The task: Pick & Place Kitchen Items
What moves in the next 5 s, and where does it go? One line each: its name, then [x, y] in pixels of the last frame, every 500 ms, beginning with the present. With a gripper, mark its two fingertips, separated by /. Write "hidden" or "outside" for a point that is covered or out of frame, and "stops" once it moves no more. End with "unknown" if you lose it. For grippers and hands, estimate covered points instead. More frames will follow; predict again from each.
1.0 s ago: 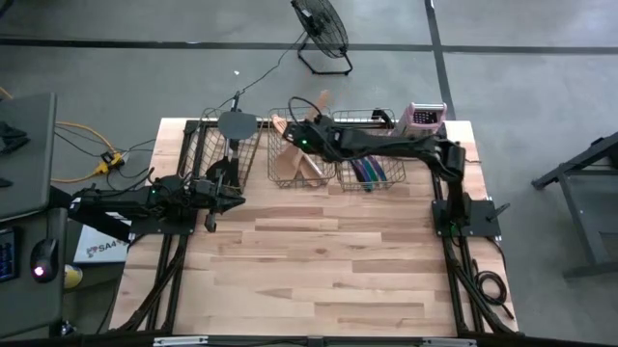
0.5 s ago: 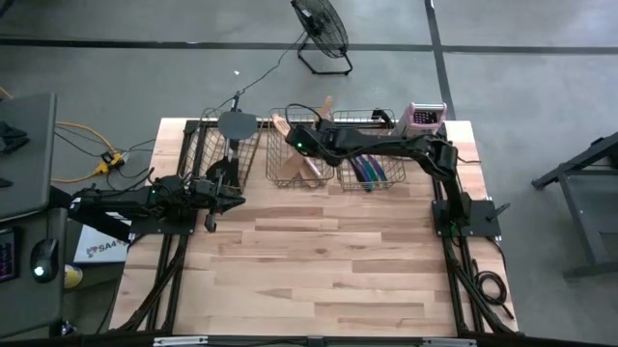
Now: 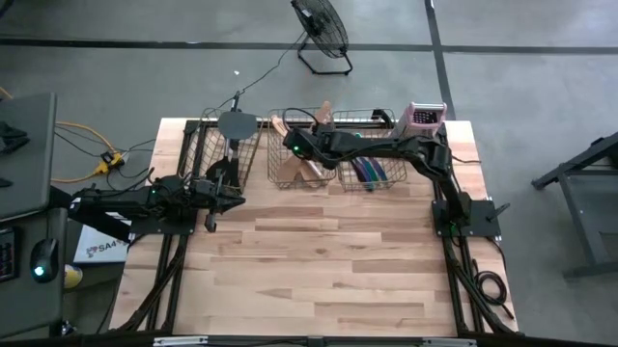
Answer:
robot's right gripper: [301, 146]/[305, 147] [301, 146]/[304, 148] [297, 145]/[304, 148] [290, 136]/[299, 139] [284, 162]/[289, 153] [311, 182]/[313, 172] [344, 191]/[345, 181] [366, 195]/[366, 185] [374, 199]/[374, 189] [378, 204]/[377, 195] [385, 214]/[383, 205]

